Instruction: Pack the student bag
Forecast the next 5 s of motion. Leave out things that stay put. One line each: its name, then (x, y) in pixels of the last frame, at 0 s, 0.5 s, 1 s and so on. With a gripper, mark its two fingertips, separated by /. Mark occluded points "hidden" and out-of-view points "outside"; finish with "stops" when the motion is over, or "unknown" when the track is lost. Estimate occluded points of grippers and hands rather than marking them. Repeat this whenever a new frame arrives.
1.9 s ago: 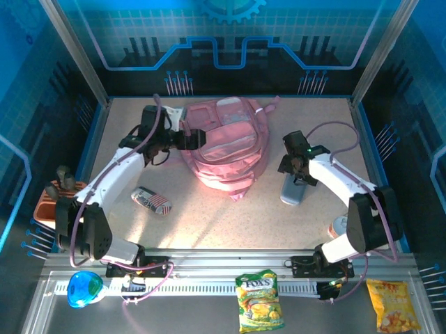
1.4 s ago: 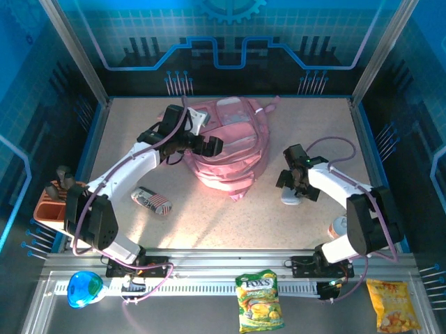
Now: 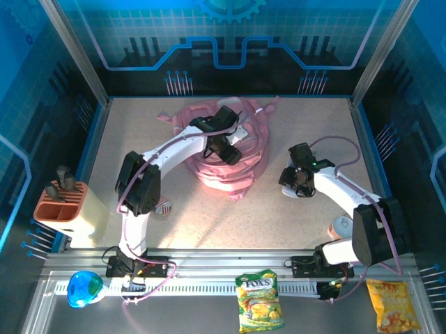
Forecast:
blue-gray pencil case: (296, 175) (298, 171) (276, 160) (249, 153) (234, 146) (229, 143) (229, 140) hidden hidden hidden hidden
robot's left gripper: (226, 150)/(235, 159) (229, 151)/(233, 156) (228, 138)/(229, 138) (229, 127)/(230, 127) (232, 124)/(232, 125) (231, 129)/(231, 129) (231, 130)/(232, 130) (229, 126)/(229, 126) (231, 128)/(231, 128) (239, 133)/(251, 137) (182, 144)/(194, 138)
robot's right gripper: (285, 181)/(301, 188) (287, 179)/(302, 185) (271, 172)/(285, 176) (241, 162)/(254, 167) (225, 145)/(238, 154) (234, 152)/(246, 161) (230, 157)/(236, 162) (227, 140)/(231, 144) (245, 147)/(253, 155) (271, 149)/(284, 162) (263, 149)/(278, 161)

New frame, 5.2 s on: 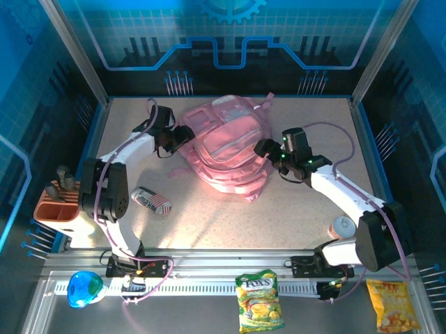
pink backpack: (226, 144) (226, 144) (226, 143) (227, 142) (228, 140) (230, 139) (230, 138) (230, 138) (230, 138) (231, 138) (235, 138)
robot's left gripper: (182, 145)/(192, 138) (187, 140)/(193, 133) (192, 138)/(195, 134) (192, 140)/(193, 140) (198, 148)/(198, 148) (202, 149)/(202, 149) (202, 149)/(202, 149) (203, 150)/(203, 150) (204, 151)/(204, 151) (205, 151)/(205, 151) (201, 157)/(204, 152)
robot's right gripper: (258, 149)/(273, 160) (254, 149)/(268, 160) (245, 149)/(258, 158) (242, 144)/(253, 152) (251, 129)/(266, 135) (231, 153)/(246, 155) (207, 160)/(217, 161) (208, 157)/(216, 159) (212, 159)/(218, 160) (220, 165)/(222, 165) (226, 164)/(228, 164)

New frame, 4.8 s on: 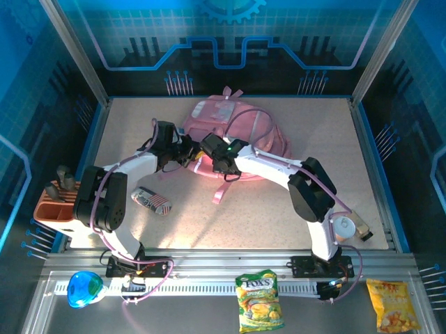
pink backpack: (235, 138) (235, 138) (235, 138) (235, 138) (235, 138) (235, 138) (235, 138) (234, 138) (233, 138) (231, 135) (217, 130)
robot's left gripper: (204, 151)/(205, 151) (201, 160)/(205, 152) (207, 154)/(207, 154) (207, 151)/(207, 151) (207, 150)/(207, 150) (207, 150)/(207, 150) (206, 150)/(206, 150) (206, 151)/(206, 151) (205, 150)/(205, 150) (205, 146)/(205, 146) (181, 150)/(186, 140)
robot's right gripper: (227, 166)/(229, 166) (223, 164)/(227, 164) (222, 167)/(231, 168) (220, 165)/(227, 166) (223, 163)/(224, 163) (222, 162)/(225, 163) (226, 164)/(226, 164) (253, 170)/(254, 170) (252, 169)/(255, 169) (259, 164)/(259, 164) (224, 156)/(225, 156)

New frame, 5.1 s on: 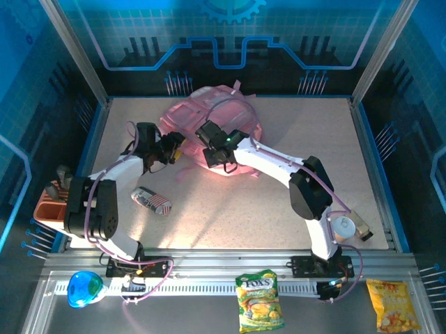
pink backpack: (213, 129) (209, 131) (210, 131) (210, 131) (210, 131) (213, 133) (223, 139) (222, 138) stops
robot's left gripper: (180, 151)/(185, 141) (193, 154)/(196, 144) (195, 148)/(196, 148) (195, 149)/(195, 148) (194, 149)/(195, 148) (196, 149)/(196, 148) (194, 143)/(196, 141) (169, 149)/(174, 139) (185, 154)/(189, 144) (190, 154)/(192, 149) (192, 151)/(192, 151)
robot's right gripper: (217, 156)/(217, 156) (204, 157)/(204, 157) (213, 164)/(214, 163) (230, 158)/(231, 158) (228, 158)/(228, 158) (248, 150)/(249, 150) (239, 163)/(240, 163) (203, 162)/(203, 162) (200, 162)/(200, 162) (200, 163)/(200, 163) (222, 168)/(222, 168)

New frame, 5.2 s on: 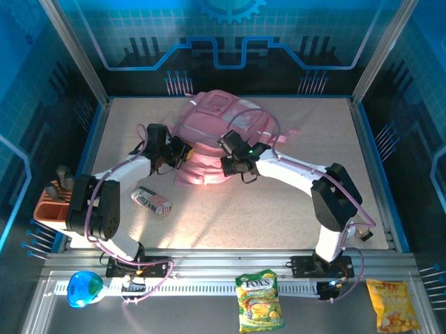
robot's left gripper: (191, 151)/(192, 151) (189, 150)/(189, 149) (189, 150)/(189, 150) (189, 150)/(189, 150) (189, 150)/(190, 150) (190, 151)/(190, 150) (191, 152)/(191, 152) (191, 151)/(191, 151) (191, 151)/(191, 151) (196, 154)/(196, 153) (212, 166)/(219, 162)
robot's right gripper: (231, 165)/(232, 165) (244, 152)/(244, 152) (255, 142)/(256, 141) (255, 142)/(267, 143) (228, 135)/(243, 138) (219, 138)/(234, 142) (222, 155)/(233, 155) (224, 158)/(232, 154) (227, 156)/(232, 153) (237, 153)/(238, 152) (248, 145)/(248, 145)

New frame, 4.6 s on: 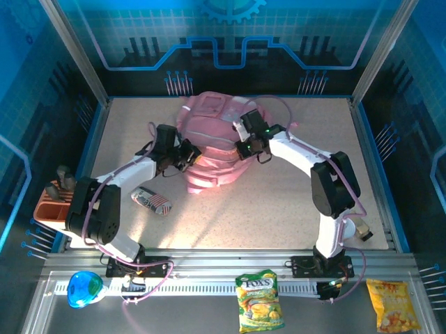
robot's left gripper: (201, 156)/(201, 155) (214, 159)/(221, 156) (231, 130)/(235, 128) (234, 135)/(239, 133) (235, 136)/(241, 132) (214, 140)/(224, 134) (221, 160)/(232, 160) (225, 162)/(228, 162) (227, 160)/(227, 160) (230, 161)/(230, 161) (219, 163)/(219, 163)
robot's right gripper: (241, 150)/(242, 150) (247, 145)/(248, 145) (247, 146)/(247, 146) (244, 154)/(245, 154) (227, 161)/(228, 160) (239, 153)/(254, 152) (247, 147)/(262, 152) (252, 144)/(266, 150) (244, 148)/(253, 157) (238, 148)/(241, 151) (247, 147)/(248, 148)

